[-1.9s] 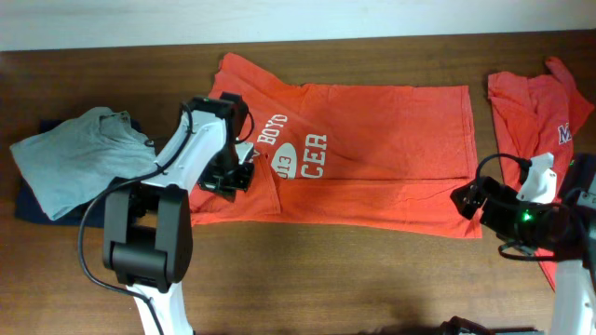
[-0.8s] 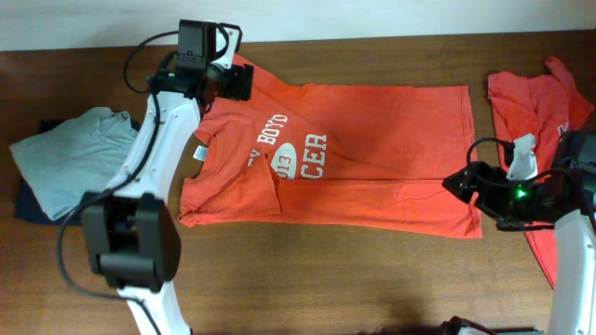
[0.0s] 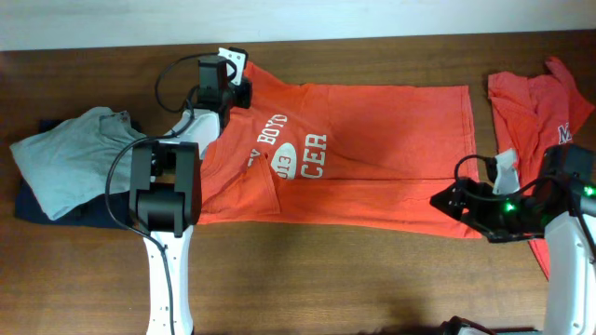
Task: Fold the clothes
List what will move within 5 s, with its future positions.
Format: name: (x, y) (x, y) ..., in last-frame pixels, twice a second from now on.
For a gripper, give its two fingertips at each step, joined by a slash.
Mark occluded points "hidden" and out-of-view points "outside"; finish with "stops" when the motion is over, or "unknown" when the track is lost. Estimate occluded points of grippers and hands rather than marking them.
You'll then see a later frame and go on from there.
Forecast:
robot's left gripper: (243, 80)/(245, 80) (241, 78)/(244, 78) (234, 119)/(245, 119) (226, 94)/(246, 97) (230, 104)/(230, 104) (213, 69)/(228, 72) (227, 109)/(235, 111) (224, 66)/(224, 66) (226, 82)/(226, 82) stops
robot's right gripper: (432, 201)/(460, 217) (433, 199)/(460, 215) (433, 199)/(460, 215) (433, 197)/(461, 213) (433, 197)/(461, 213) (433, 198)/(461, 214) (433, 198)/(461, 214) (433, 197)/(461, 213) (437, 184)/(466, 199) (455, 109)/(475, 123) (434, 85)/(458, 97)

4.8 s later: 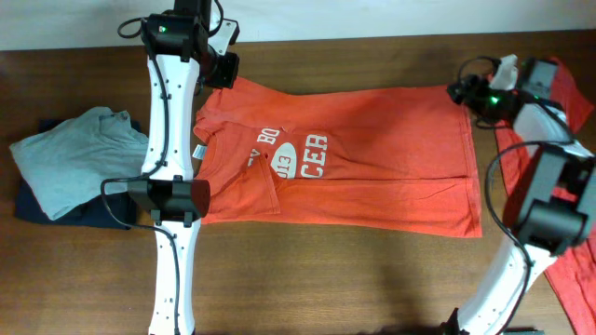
orange T-shirt with white soccer print: (332, 157) (332, 157) (332, 158) (332, 160) (331, 167) (328, 177) (330, 183) stops
robot's left gripper: (227, 80)/(227, 80) (233, 81)/(234, 81) (235, 82)/(236, 82) (225, 89)/(225, 89) (220, 87)/(222, 88) (223, 95)/(224, 95) (224, 148)/(224, 148) (216, 147)/(217, 147) (202, 144)/(217, 147) (214, 136)/(238, 141) (227, 159)/(239, 161)
robot's right gripper: (446, 86)/(466, 100) (439, 86)/(465, 97) (450, 90)/(461, 94) (464, 90)/(464, 90) (480, 138)/(480, 138) (483, 150)/(483, 150) (482, 164)/(483, 164) (492, 172)/(494, 173) (474, 167)/(496, 172) (456, 158)/(477, 164) (455, 158)/(477, 164)

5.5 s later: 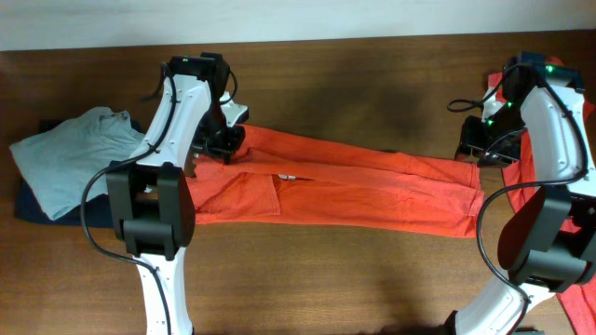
robot's left gripper: (228, 164)/(228, 164) (220, 184)/(233, 186) (237, 158)/(255, 162) (254, 173)/(254, 173) (273, 173)/(273, 173) (286, 170)/(286, 170) (302, 156)/(302, 156) (293, 169)/(304, 178) (238, 148)/(258, 157) (233, 158)/(243, 161) (239, 156)/(239, 156)

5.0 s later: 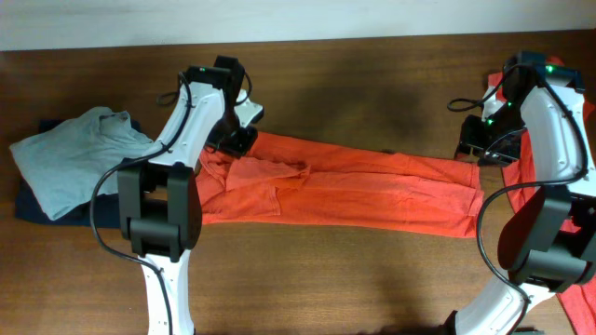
robot's left gripper: (239, 156)/(239, 156) (265, 134)/(265, 134) (280, 131)/(280, 131) (302, 143)/(302, 143) (276, 120)/(302, 139) (241, 133)/(262, 143) (249, 143)/(266, 150) (249, 139)/(268, 148) (250, 139)/(270, 148) (257, 144)/(265, 148) (261, 157)/(261, 157)
robot's right gripper: (455, 157)/(477, 163) (455, 157)/(477, 163) (455, 157)/(477, 163) (455, 156)/(477, 163) (455, 156)/(477, 163) (415, 150)/(436, 155) (440, 152)/(466, 163) (456, 174)/(474, 182) (466, 166)/(469, 168) (476, 163)/(480, 165) (496, 170)/(502, 174)

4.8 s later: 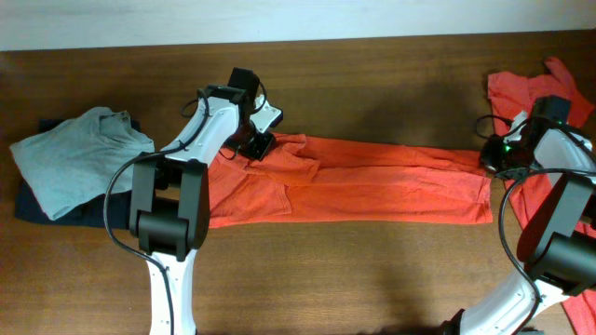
robot's left gripper: (262, 157)/(262, 157) (261, 157)/(261, 157) (261, 157)/(261, 157) (261, 157)/(261, 157) (261, 157)/(261, 157) (261, 157)/(261, 157) (261, 156)/(261, 156) (248, 128)/(267, 136) (241, 66)/(267, 79) stops
robot's right gripper: (481, 165)/(486, 168) (486, 169)/(497, 177) (468, 159)/(478, 165) (486, 157)/(498, 166) (477, 159)/(490, 167) (478, 162)/(478, 162) (497, 146)/(508, 159) (487, 175)/(502, 190) (473, 182)/(484, 192) (477, 203)/(478, 204) (441, 184)/(441, 184)

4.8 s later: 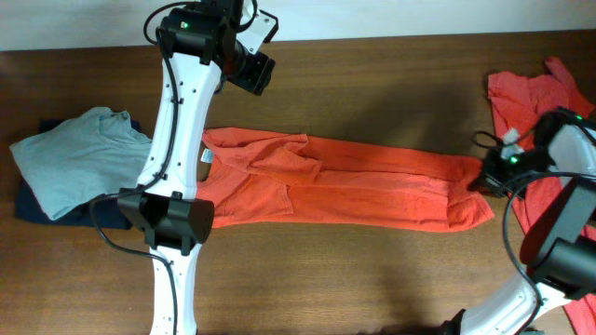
orange T-shirt with white soccer print: (339, 181) (322, 180) (310, 180) (307, 180) (306, 180) (306, 180) (306, 180) (307, 180) (307, 180) (309, 182) (312, 183)
robot's left gripper: (240, 68)/(267, 80) (240, 68)/(267, 80) (240, 70)/(266, 82) (240, 71)/(266, 83) (240, 71)/(266, 83) (209, 96)/(238, 104) (190, 161)/(212, 155) (201, 169)/(222, 164) (217, 164)/(236, 162) (230, 173)/(230, 173) (236, 156)/(237, 156)
robot's right gripper: (467, 188)/(467, 188) (415, 183)/(415, 183) (377, 173)/(378, 173) (369, 178)/(370, 179) (350, 183)/(360, 183) (383, 168)/(391, 171) (390, 170)/(398, 173) (420, 150)/(431, 154) stops

